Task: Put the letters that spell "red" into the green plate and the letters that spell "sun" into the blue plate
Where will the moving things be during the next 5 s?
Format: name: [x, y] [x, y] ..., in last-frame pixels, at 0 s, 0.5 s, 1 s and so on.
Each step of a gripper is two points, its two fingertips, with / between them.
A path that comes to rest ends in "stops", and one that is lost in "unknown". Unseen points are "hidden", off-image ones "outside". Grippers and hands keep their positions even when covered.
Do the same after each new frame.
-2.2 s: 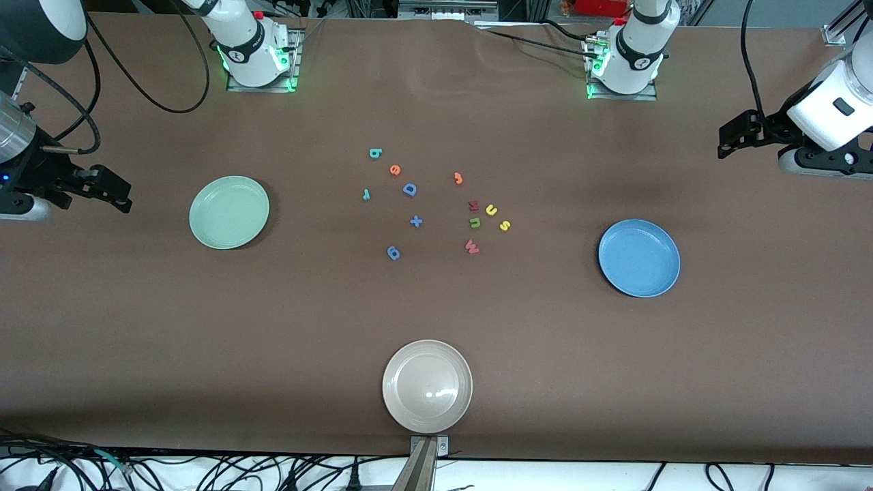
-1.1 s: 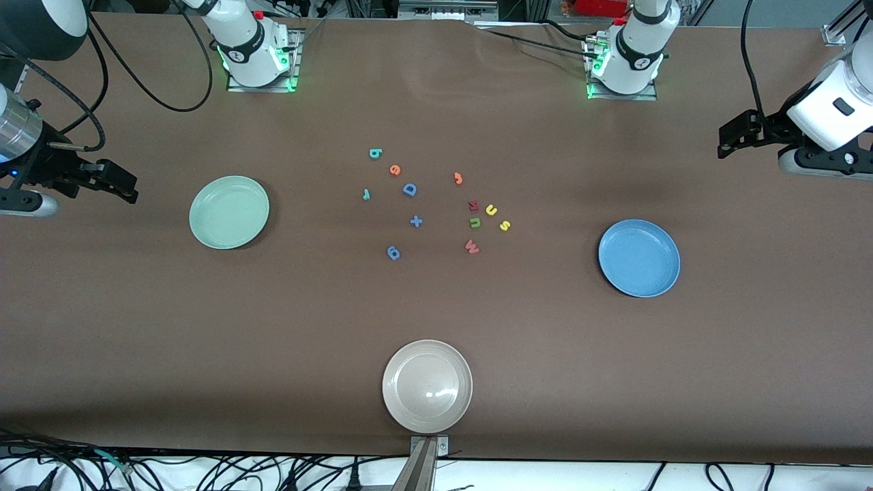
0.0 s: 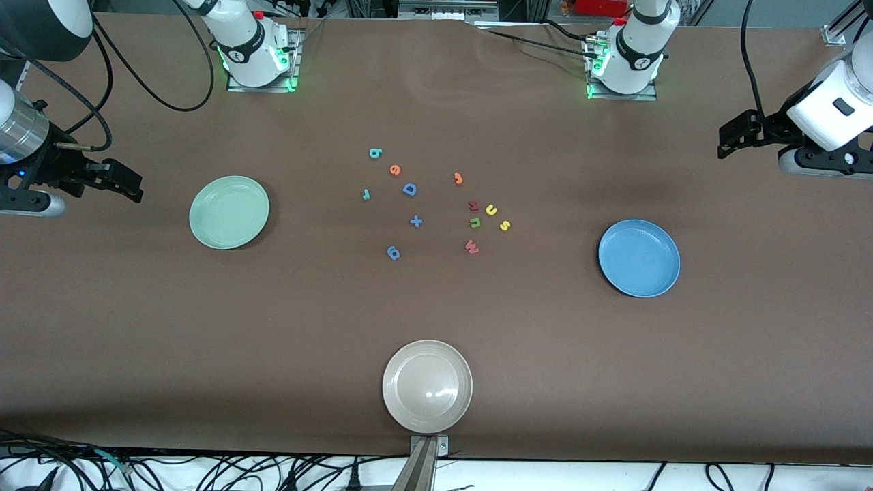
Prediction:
robot's left gripper: [721, 153]/[776, 157] [721, 153]/[776, 157] [721, 153]/[776, 157] [713, 150]/[767, 155] [661, 173]/[706, 181] [642, 182]/[686, 192] [641, 182]/[685, 192] [640, 182]/[684, 192] [611, 195]/[652, 206] [534, 206]/[572, 211] [496, 219]/[530, 214]
robot's right gripper: [84, 193]/[138, 198] [87, 192]/[141, 197] [92, 192]/[146, 197] [95, 192]/[149, 196] [97, 192]/[150, 196] [100, 191]/[153, 195] [101, 191]/[154, 195] [103, 191]/[155, 195] [123, 186]/[175, 192] [164, 179]/[215, 185] [254, 170]/[299, 183]

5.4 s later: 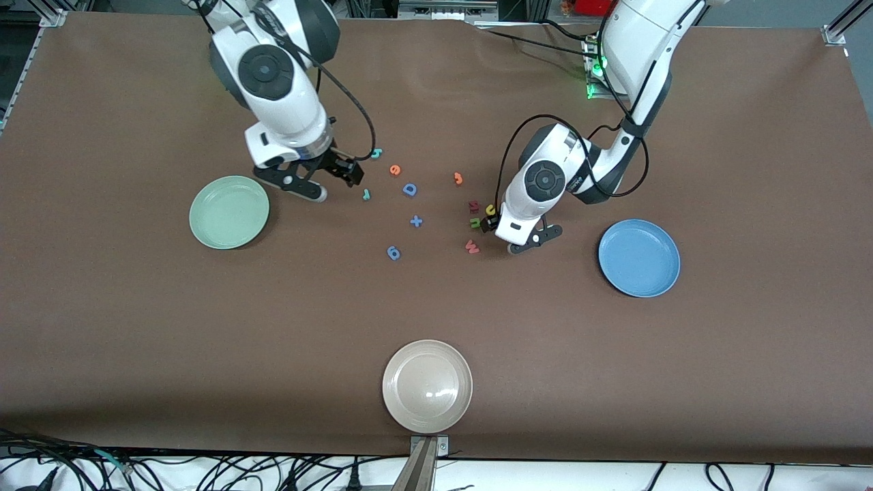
robot's left gripper: [490, 226]/[520, 213] [491, 231]/[515, 216] [494, 229]/[503, 223] [506, 228]/[515, 223] [574, 235]/[584, 231] [642, 249]/[652, 248] [630, 251]/[658, 249] [583, 243]/[619, 240] [517, 231]/[553, 233] [469, 224]/[503, 226] [461, 217]/[493, 219]
robot's right gripper: [310, 168]/[349, 183] [334, 157]/[367, 172] [353, 157]/[381, 174] [351, 146]/[377, 163] [359, 142]/[383, 160] [359, 140]/[381, 158] [364, 144]/[378, 155] [368, 148]/[383, 159] [373, 149]/[386, 159] [376, 151]/[384, 157] [364, 159]/[373, 165]

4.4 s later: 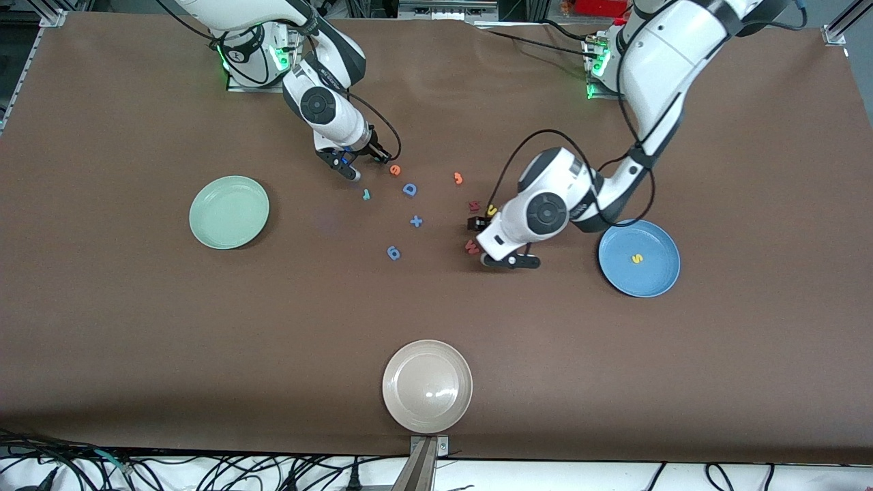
robot's left gripper: [476, 226]/[510, 228] [463, 219]/[496, 221] [461, 219]/[491, 220] [464, 223]/[492, 223] [467, 222]/[481, 222] [470, 222]/[481, 222] [506, 222]/[518, 221] [574, 240]/[586, 242] [627, 257]/[638, 260] [607, 253]/[637, 264] [552, 232]/[586, 241]
robot's right gripper: [376, 151]/[384, 157] [372, 155]/[380, 161] [314, 158]/[324, 165] [235, 177]/[247, 181] [220, 207]/[231, 210] [229, 206]/[239, 209] [228, 196]/[238, 198] [229, 190]/[239, 193] [219, 191]/[243, 197] [193, 186]/[229, 195] [251, 185]/[287, 199]

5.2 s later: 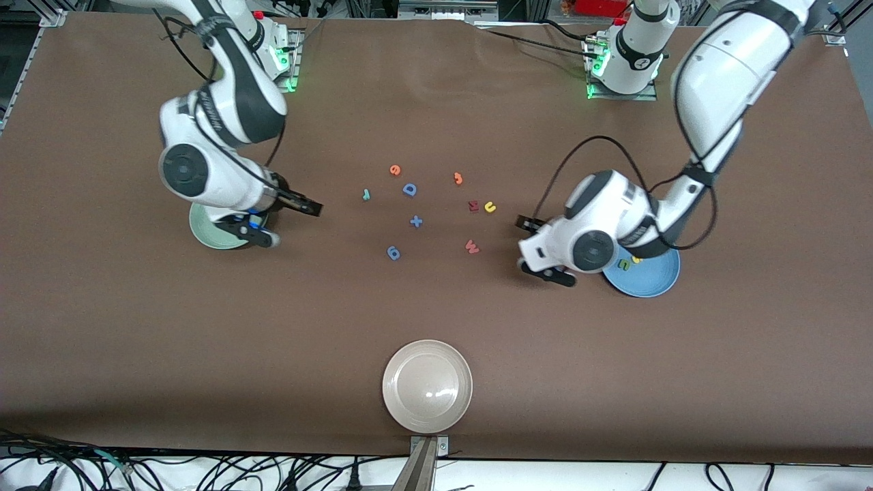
robot's left gripper: [527, 222]/[560, 233] [487, 201]/[514, 215] [484, 194]/[508, 209] [483, 196]/[504, 211] [482, 196]/[499, 209] [487, 201]/[502, 214] [491, 205]/[498, 211] [516, 208]/[525, 213] [587, 230]/[596, 236] [624, 236]/[632, 242] [621, 235]/[636, 247]
robot's right gripper: [279, 193]/[314, 207] [338, 202]/[367, 216] [343, 190]/[373, 200] [344, 190]/[374, 197] [352, 192]/[377, 198] [354, 191]/[376, 196] [360, 193]/[370, 195] [363, 194]/[369, 195] [329, 182]/[335, 184] [238, 184]/[245, 186] [198, 207]/[205, 207]

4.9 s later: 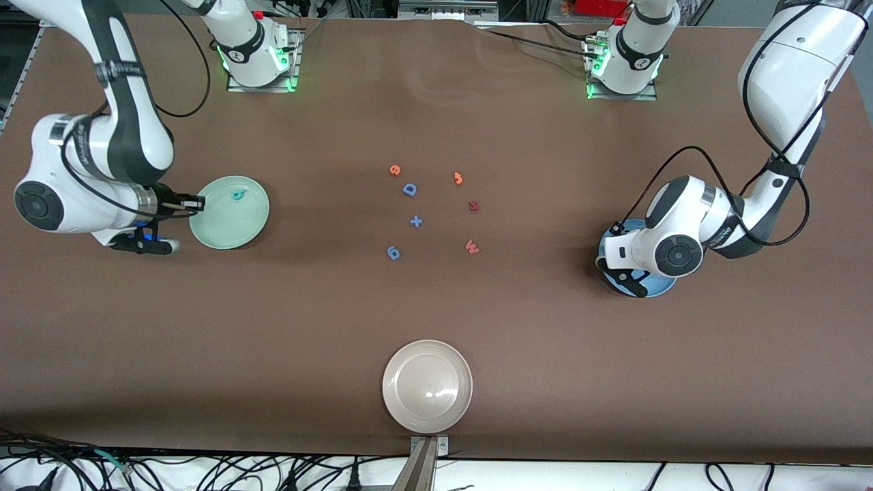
robot's left gripper: [623, 237]/[634, 245] [617, 233]/[647, 255] [639, 214]/[677, 235] [689, 203]/[739, 224] [724, 193]/[780, 207] [711, 168]/[766, 175] [701, 162]/[753, 169] [691, 159]/[744, 167] stops
robot's right gripper: [196, 200]/[203, 200] [214, 219]/[220, 219] [218, 212]/[224, 212] [206, 206]/[219, 208] [183, 197]/[218, 200] [251, 182]/[290, 185] [336, 173]/[371, 183] [361, 170]/[392, 181] [370, 168]/[400, 178] [374, 171]/[402, 182] [380, 166]/[407, 178]

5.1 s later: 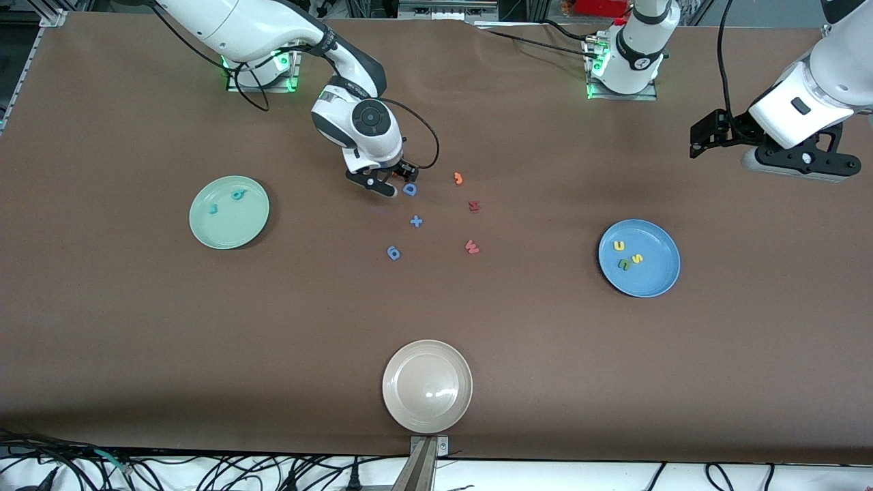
orange letter e: hidden hidden hidden hidden hidden [266, 188] [233, 218] hidden hidden [241, 220] [241, 220]
robot's right gripper: [381, 166]/[407, 177] [392, 171]/[402, 176] [392, 172]/[401, 176] [374, 176]/[383, 180] [325, 178]/[336, 181] [237, 199]/[248, 200] [230, 218]/[240, 219] [234, 222]/[244, 222] [221, 218]/[249, 219] [167, 196]/[206, 198] [115, 192]/[160, 194]

